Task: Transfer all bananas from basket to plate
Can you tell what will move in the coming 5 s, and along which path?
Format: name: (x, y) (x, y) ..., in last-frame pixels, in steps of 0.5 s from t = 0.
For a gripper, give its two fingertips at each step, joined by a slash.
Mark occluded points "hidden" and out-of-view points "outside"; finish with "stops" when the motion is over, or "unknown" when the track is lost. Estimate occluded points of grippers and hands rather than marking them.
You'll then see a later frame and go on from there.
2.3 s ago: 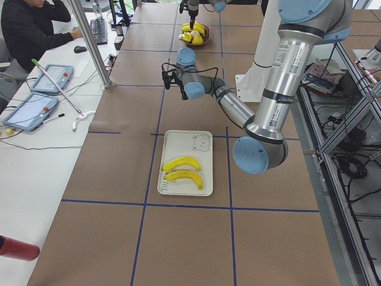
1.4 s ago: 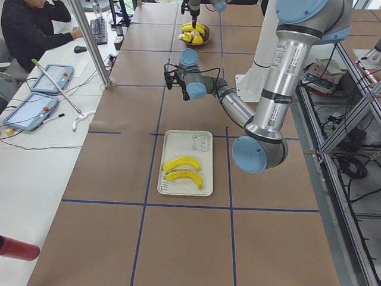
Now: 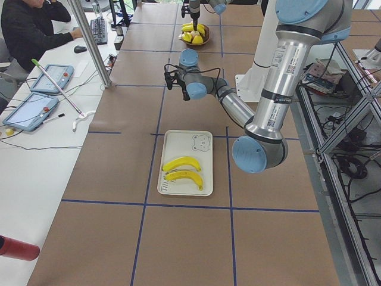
yellow banana: (194, 29) (194, 28) (193, 28) (193, 28) (191, 26) (190, 24) (189, 22) (196, 33) (203, 43) (209, 51) (209, 52)
robot's left gripper: (185, 99)/(182, 85) (185, 99)/(182, 85) (185, 99)/(181, 85) (185, 99)/(181, 85) (184, 99)/(181, 85) (184, 94)/(181, 80) (187, 76)/(183, 61) (192, 64)/(187, 48) (197, 59)/(192, 44) (201, 58)/(196, 43) (202, 58)/(198, 44)
robot's right gripper: (196, 31)/(197, 25) (197, 31)/(197, 26) (197, 31)/(197, 27) (196, 29)/(196, 26) (194, 19)/(194, 17) (191, 15)/(191, 14) (193, 20)/(192, 20) (202, 35)/(201, 36) (211, 48)/(210, 49) stops

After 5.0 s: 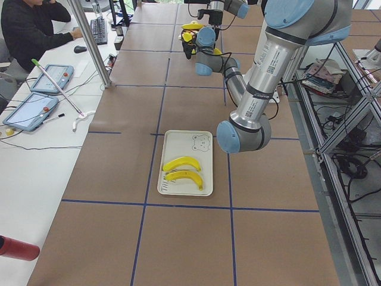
yellow banana: (210, 52) (206, 58) (203, 64) (196, 81) (188, 108) (186, 129) (185, 138) (184, 148) (184, 154) stops
robot's left gripper: (202, 58)/(198, 44) (202, 55)/(201, 49) (201, 58)/(200, 53) (188, 79)/(187, 74) (182, 112)/(181, 108) (179, 133)/(177, 130) (178, 147)/(176, 143) (179, 147)/(174, 137) (184, 123)/(180, 111) (185, 110)/(181, 98) (186, 102)/(182, 90)
robot's right gripper: (213, 49)/(212, 50) (213, 49)/(211, 49) (214, 46)/(211, 47) (212, 45)/(209, 46) (209, 43)/(206, 45) (206, 43)/(204, 44) (204, 42)/(203, 43) (202, 41)/(201, 41) (200, 37)/(201, 33) (199, 32)/(199, 25) (196, 29)/(194, 19)

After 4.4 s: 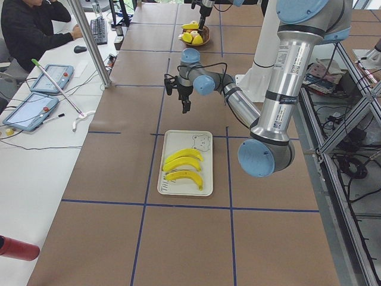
yellow banana: (192, 26) (192, 26) (192, 26) (192, 26) (192, 26) (192, 26) (192, 24) (192, 23) (192, 20) (191, 17) (193, 21)
robot's left gripper: (184, 113)/(181, 100) (186, 104)/(182, 91) (190, 96)/(186, 83) (194, 94)/(190, 82) (195, 94)/(192, 81) (196, 94)/(192, 81) (196, 93)/(193, 81) (196, 93)/(192, 81) (196, 93)/(192, 81) (195, 87)/(192, 74) (195, 75)/(190, 60)
robot's right gripper: (199, 34)/(200, 27) (196, 29)/(195, 20) (196, 29)/(194, 19) (197, 30)/(195, 20) (198, 30)/(196, 21) (199, 31)/(197, 23) (199, 30)/(198, 25) (199, 29)/(198, 24) (199, 16)/(198, 11) (196, 14)/(195, 11) (198, 24)/(197, 23)

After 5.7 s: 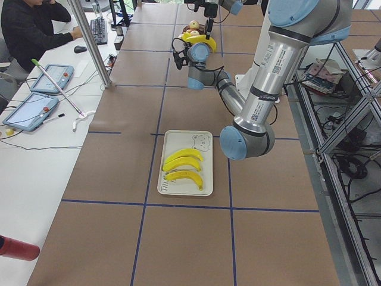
yellow banana: (202, 41) (206, 45) (210, 48) (211, 50) (210, 51) (210, 53) (206, 68) (200, 91) (194, 115) (190, 129) (189, 133)
robot's left gripper: (191, 65)/(186, 50) (193, 58)/(188, 43) (202, 56)/(197, 41) (206, 54)/(202, 40) (207, 51)/(205, 45) (206, 51)/(204, 46) (193, 66)/(192, 61) (185, 96)/(183, 91) (187, 123)/(186, 119) (186, 138)/(185, 134) (186, 141)/(183, 131)
robot's right gripper: (208, 40)/(206, 41) (213, 47)/(212, 48) (214, 47)/(212, 49) (214, 47)/(213, 49) (214, 47)/(213, 49) (216, 41)/(213, 45) (215, 35)/(212, 38) (201, 27)/(201, 26) (192, 21)/(191, 17) (189, 19)/(187, 14) (188, 19)/(187, 14)

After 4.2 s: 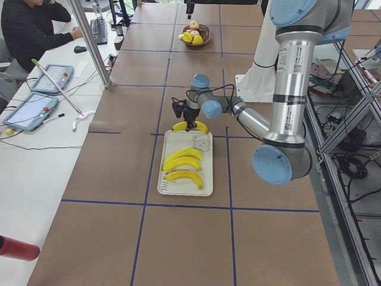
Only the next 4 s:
yellow banana: (190, 126) (189, 131) (188, 136) (188, 139) stops
robot's left gripper: (187, 131)/(186, 127) (185, 142)/(183, 136) (184, 137)/(182, 125) (173, 138)/(174, 124) (165, 162)/(168, 144) (168, 188)/(170, 166) (173, 205)/(174, 183) stops
robot's right gripper: (190, 20)/(188, 15) (189, 19)/(187, 14) (188, 18)/(187, 13) (186, 11)/(184, 6) (185, 2)/outside (187, 1)/outside (189, 1)/outside stops

